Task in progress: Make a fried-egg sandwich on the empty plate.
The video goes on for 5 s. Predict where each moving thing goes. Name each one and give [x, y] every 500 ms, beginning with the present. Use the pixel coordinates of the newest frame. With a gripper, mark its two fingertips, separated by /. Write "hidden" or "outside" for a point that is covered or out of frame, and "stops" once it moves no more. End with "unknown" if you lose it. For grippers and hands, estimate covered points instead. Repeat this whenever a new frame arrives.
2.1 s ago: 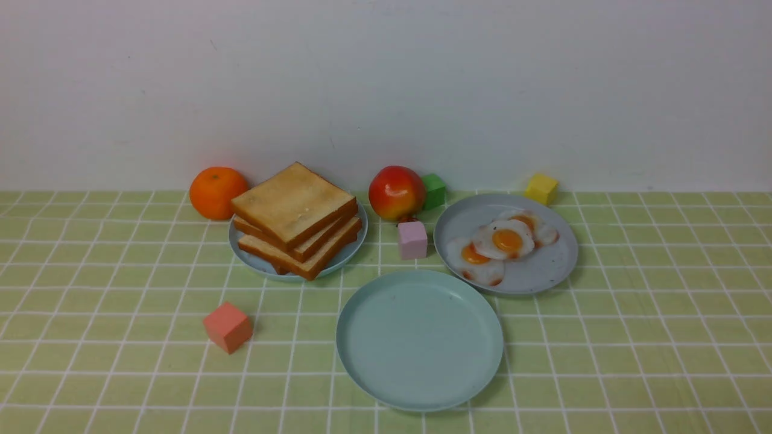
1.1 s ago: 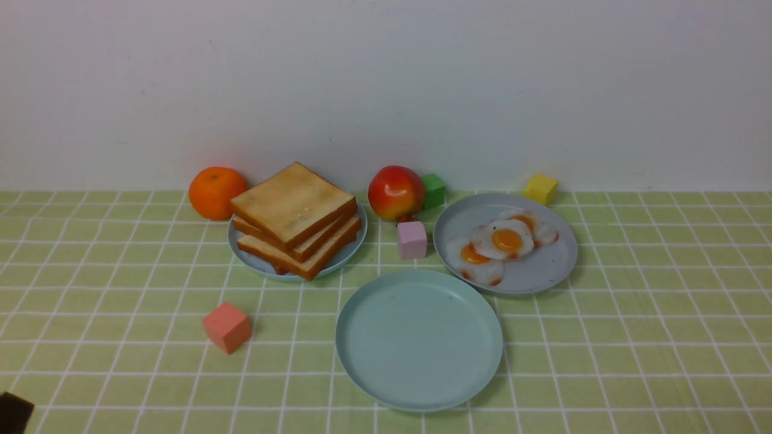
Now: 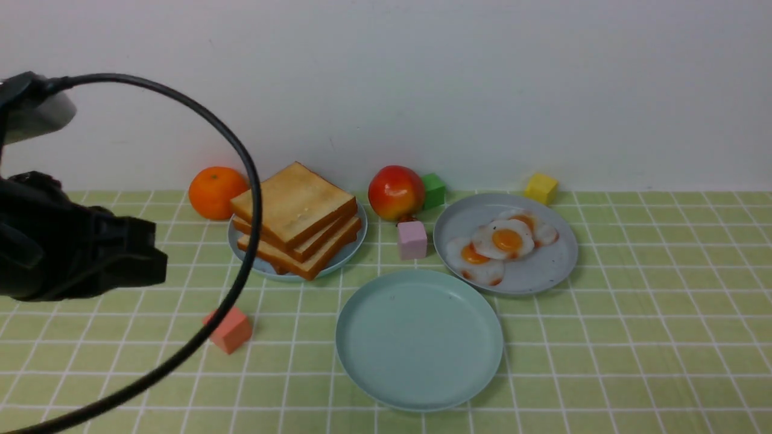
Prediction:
toast slice: [293, 205] [293, 205] [293, 205] [291, 205] [289, 205] [364, 255] [427, 318] [429, 332] [428, 337] [426, 343] [426, 345]
robot's left gripper: [164, 268]/[164, 268] [254, 260]/[254, 260] [288, 204]/[302, 210] [287, 211]/[318, 234] [299, 217]/[306, 222] [388, 258]/[396, 266] [441, 342]/[447, 352] [422, 326]/[450, 371] [382, 195]/[384, 196] [224, 353]/[224, 353] [213, 331]/[213, 331]
robot's right gripper: outside outside outside outside outside outside outside outside [767, 315]/outside [622, 231]/[630, 229] [544, 227]/[561, 219]

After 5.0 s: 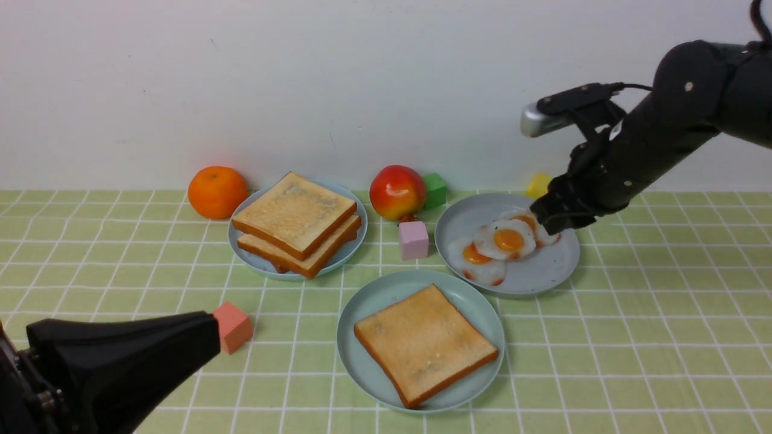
robot's right gripper: [544, 227]/[561, 219] [531, 259]/[530, 219] [526, 261]/[523, 221] [525, 259]/[521, 222] [523, 257]/[520, 232] [524, 250]/[524, 250] [518, 236]/[518, 236] [489, 231]/[506, 209] [459, 224]/[496, 209] [451, 236]/[488, 221] [460, 238]/[496, 222]

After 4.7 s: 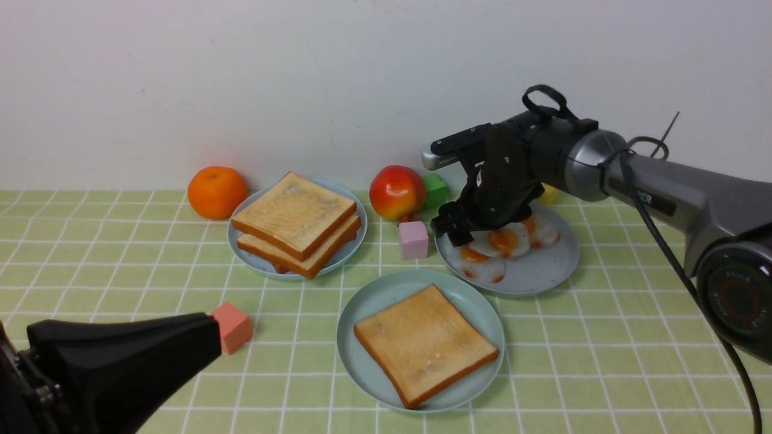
fried egg: [501, 240] [503, 239] [520, 233] [519, 233] [519, 233] [520, 233] [516, 238] stops
robot's left gripper: [212, 332]/[216, 335] [212, 332]/[217, 335] [212, 332]/[217, 336] [209, 327]/[214, 332] [209, 327]/[214, 331] [208, 327]/[214, 332] [208, 326]/[215, 332] [207, 326]/[215, 333] [207, 325]/[216, 333] [204, 321]/[213, 329] [199, 314]/[208, 323]
robot's right gripper: [456, 238]/[493, 222] [463, 238]/[493, 224] [489, 232]/[490, 232] [510, 228]/[510, 228] [525, 216]/[555, 219] [508, 215]/[551, 221] [515, 221]/[543, 224] [539, 221]/[539, 221] [554, 244]/[556, 243] [577, 262]/[579, 257] [540, 254]/[538, 222]

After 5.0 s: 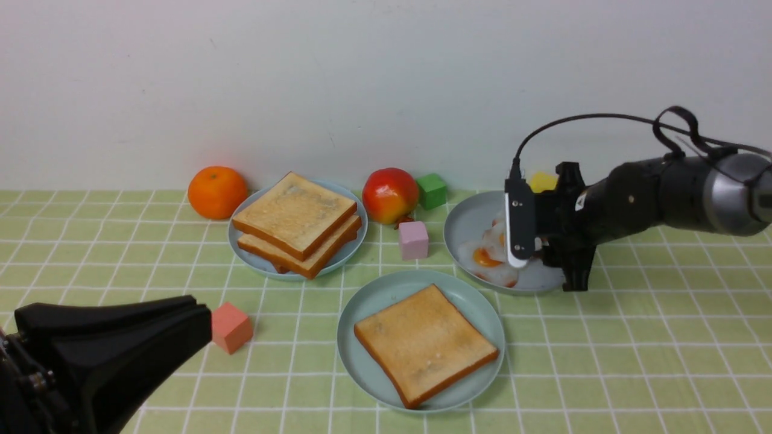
fried egg: [511, 241] [511, 241] [511, 241] [511, 241] [480, 270] [449, 298] [422, 322] [420, 341] stops
robot's left gripper: [199, 314]/[208, 323] [199, 314]/[208, 322] [199, 314]/[209, 323] [198, 313]/[209, 323] [198, 315]/[209, 325] [196, 323]/[207, 332] [196, 323]/[207, 332] [196, 323]/[207, 332] [227, 352]/[236, 358] [308, 286]/[308, 286] [324, 220]/[329, 222]
robot's right gripper: [540, 254]/[538, 222] [537, 256]/[528, 217] [533, 253]/[527, 229] [538, 263]/[536, 259] [566, 246]/[567, 242] [475, 306]/[475, 301] [440, 350]/[441, 345] [442, 361]/[444, 339] [495, 335]/[512, 296] [678, 304]/[678, 304] [771, 323]/outside

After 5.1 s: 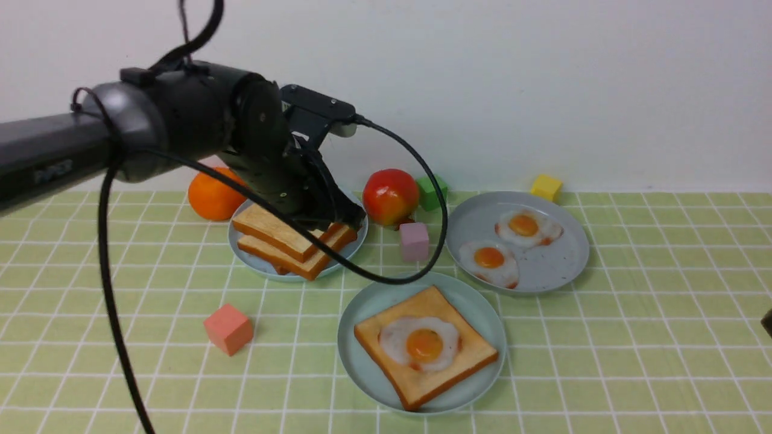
toast slice: [294, 217] [292, 214] [289, 212] [397, 274] [427, 329] [425, 340] stops
robot's left gripper: [318, 218]/[329, 223] [302, 227]/[329, 245] [316, 228]/[317, 229] [412, 285]/[414, 287] [447, 351]/[448, 353] [438, 338]/[466, 370] [383, 221]/[386, 223] outside outside outside outside
robot's right gripper: outside [756, 351]/[758, 349] [759, 351]/[761, 349] outside outside outside outside outside outside outside outside

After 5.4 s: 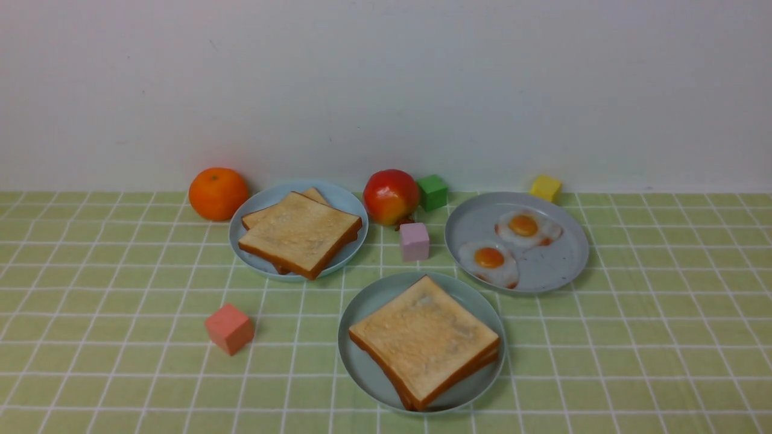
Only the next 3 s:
robot's left gripper: outside outside [83, 412]/[83, 412] outside stops

